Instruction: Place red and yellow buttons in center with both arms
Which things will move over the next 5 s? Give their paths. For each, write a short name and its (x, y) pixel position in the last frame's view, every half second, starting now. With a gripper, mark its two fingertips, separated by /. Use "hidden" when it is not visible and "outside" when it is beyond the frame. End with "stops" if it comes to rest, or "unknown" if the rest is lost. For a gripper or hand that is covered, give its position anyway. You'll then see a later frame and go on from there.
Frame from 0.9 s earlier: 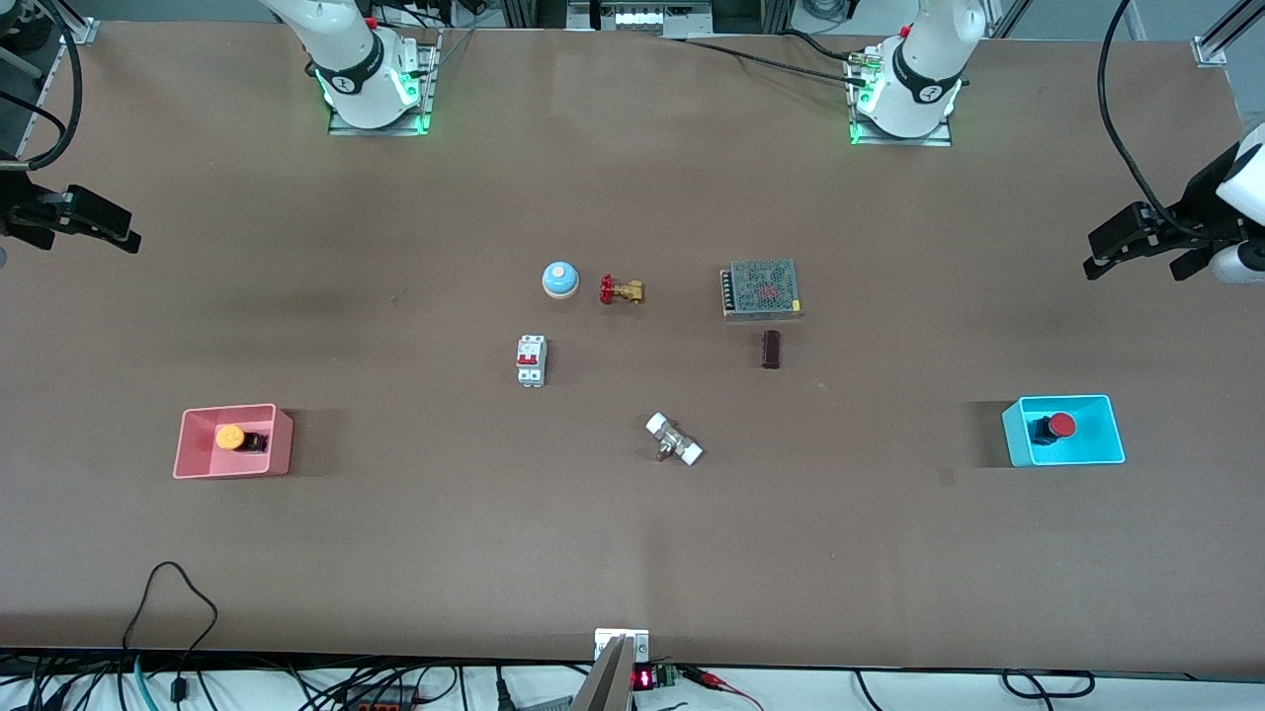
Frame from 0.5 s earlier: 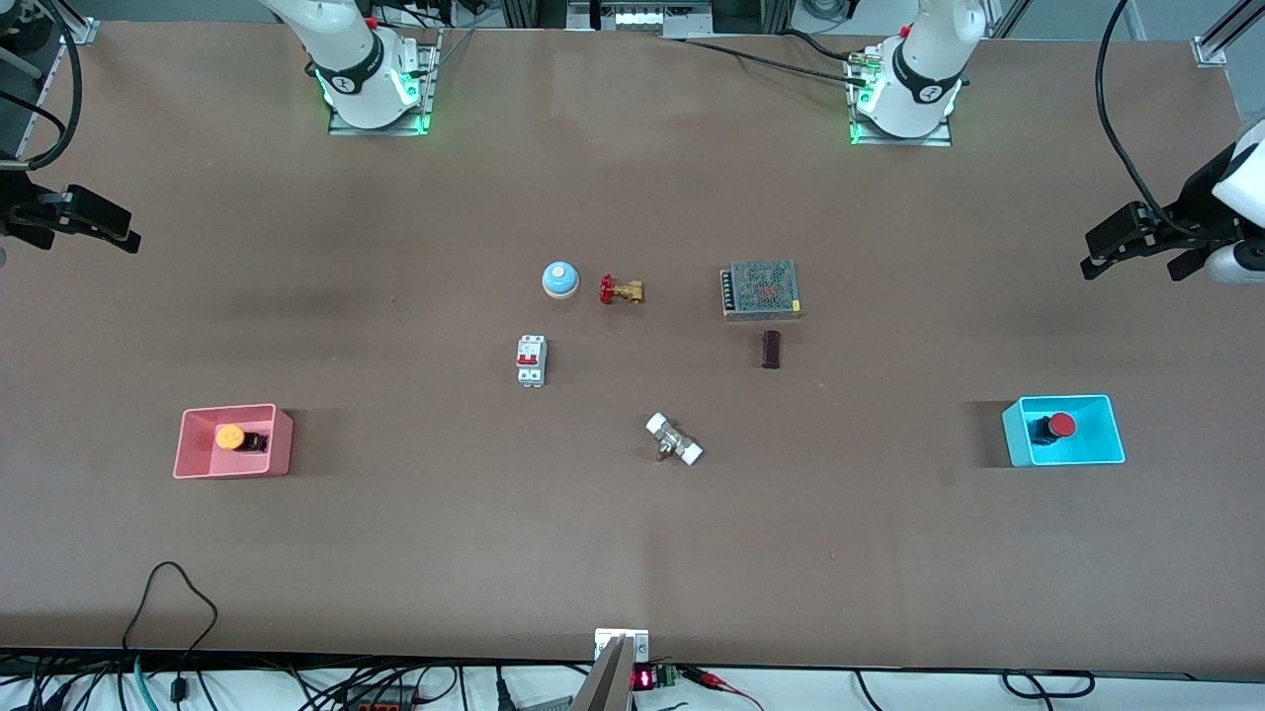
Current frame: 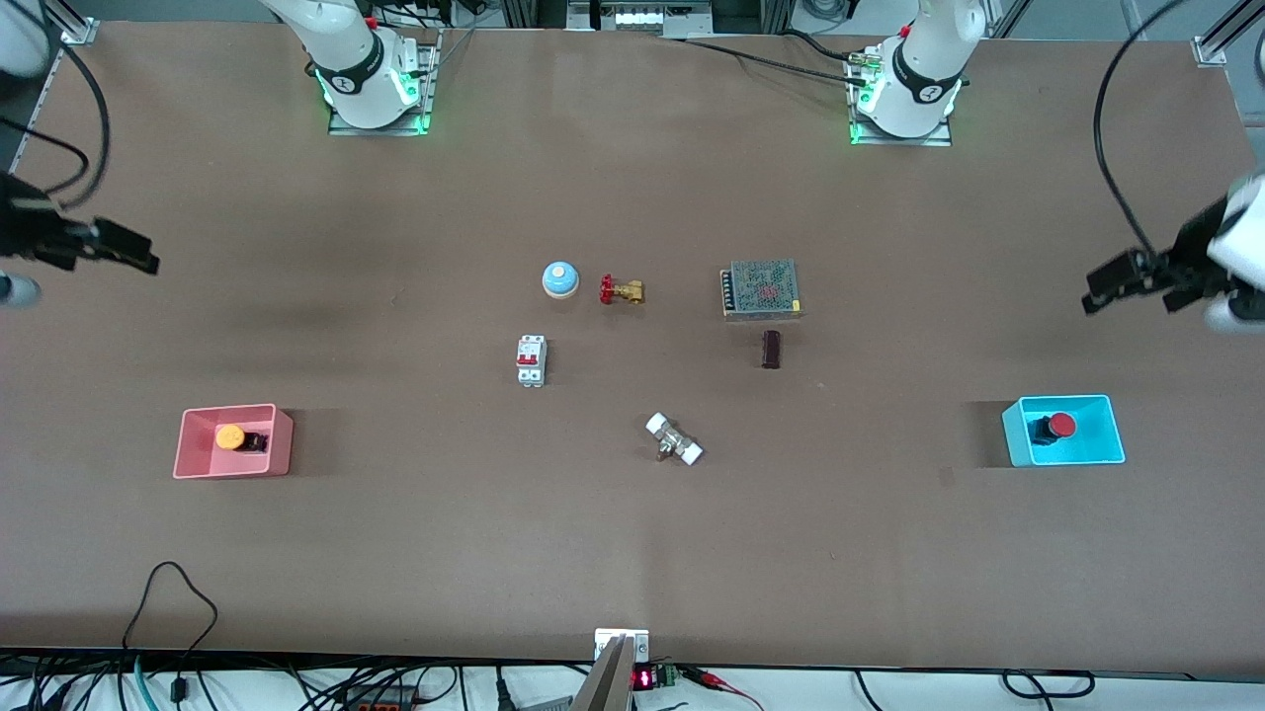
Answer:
red push button: (1056, 429) (1056, 429) (1056, 429) (1056, 429) (1056, 429) (1066, 430) (1088, 418) (1006, 407) (925, 396) (861, 387) (862, 387)
yellow push button: (239, 438) (239, 438) (239, 438) (239, 438) (239, 438) (239, 438) (239, 438) (241, 436) (242, 433) (275, 429) (404, 425)
robot's left gripper: (1088, 309)/(1163, 307) (1081, 379)/(1146, 378) (1068, 409)/(1125, 407) (1042, 420)/(1095, 418) (1042, 424)/(1075, 423) (1056, 428)/(1079, 428) (1078, 410)/(1104, 410) (974, 397)/(1000, 396) (882, 389)/(906, 387) (850, 382)/(873, 381) (850, 397)/(895, 393)
robot's right gripper: (76, 265)/(151, 269) (139, 370)/(204, 375) (165, 411)/(225, 417) (183, 426)/(241, 430) (193, 430)/(250, 432) (200, 434)/(251, 435) (206, 437)/(249, 438) (218, 438)/(240, 438) (194, 433)/(217, 433) (265, 425)/(289, 425) (394, 423)/(416, 421)

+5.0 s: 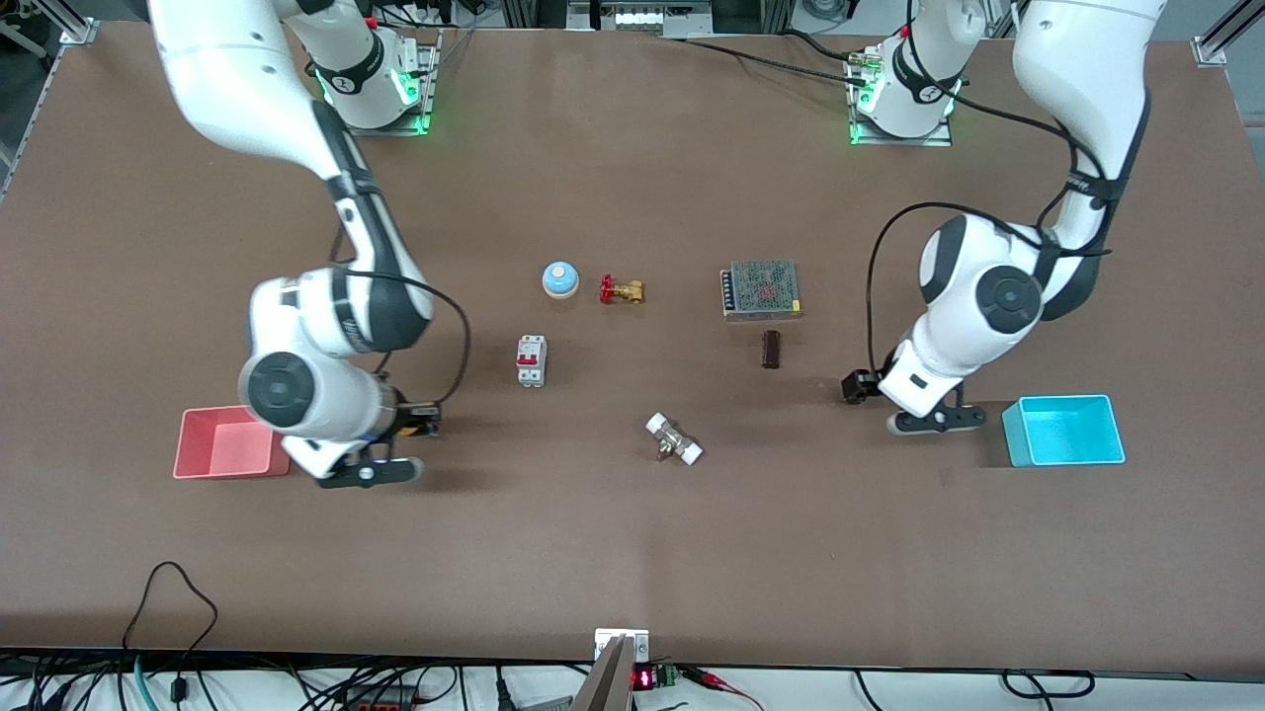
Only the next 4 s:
yellow push button: (413, 425) (465, 413) stops
robot's left gripper: (852, 399)/(899, 395) (898, 404)/(954, 396) (977, 370)/(1040, 365) (1038, 324)/(1108, 319) (1079, 301)/(1155, 298) (1091, 281)/(1172, 282) (1109, 260)/(1193, 261) stops
robot's right gripper: (400, 423)/(422, 421) (446, 414)/(467, 415) (445, 410)/(467, 411) (429, 412)/(478, 415) (341, 407)/(404, 417) (181, 368)/(247, 387) (16, 302)/(90, 309) (39, 258)/(117, 263) (50, 243)/(128, 247)

